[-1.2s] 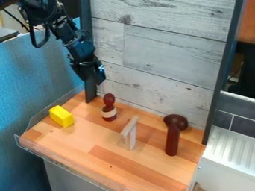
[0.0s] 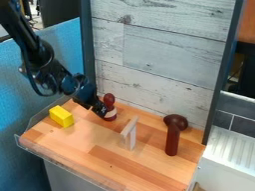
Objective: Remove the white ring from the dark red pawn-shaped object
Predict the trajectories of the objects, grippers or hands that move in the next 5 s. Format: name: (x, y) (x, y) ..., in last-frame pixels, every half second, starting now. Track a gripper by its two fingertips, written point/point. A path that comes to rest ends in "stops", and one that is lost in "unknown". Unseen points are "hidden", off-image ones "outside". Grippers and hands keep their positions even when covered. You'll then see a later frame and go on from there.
white ring: (109, 112) (109, 112) (109, 112) (109, 112) (109, 112) (109, 112) (109, 112) (108, 111) (110, 111) (112, 109) (113, 102)
dark red pawn: (109, 107) (109, 107) (109, 107) (109, 107) (109, 107) (109, 107) (109, 107) (109, 107) (110, 109) (112, 111) (112, 112)
black robot gripper: (105, 116)/(98, 106) (102, 114)/(97, 105) (101, 115)/(98, 106) (105, 118)/(101, 109) (110, 122)/(104, 111) (112, 121)/(105, 111) (114, 119)/(107, 109) (115, 117)/(109, 109) (117, 116)/(113, 111) (118, 114)/(117, 112) (119, 108)/(117, 105)

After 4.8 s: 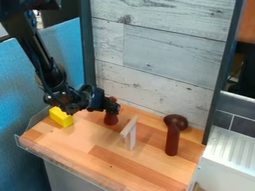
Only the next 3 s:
white ring: (113, 104) (113, 100) (113, 92) (108, 95) (100, 106) (93, 120) (94, 122)
black robot gripper: (119, 110)/(117, 107) (119, 106)/(118, 103) (119, 100)/(118, 97) (114, 104)/(113, 101) (106, 115)/(104, 112) (99, 130)/(98, 126) (100, 131)/(98, 128)

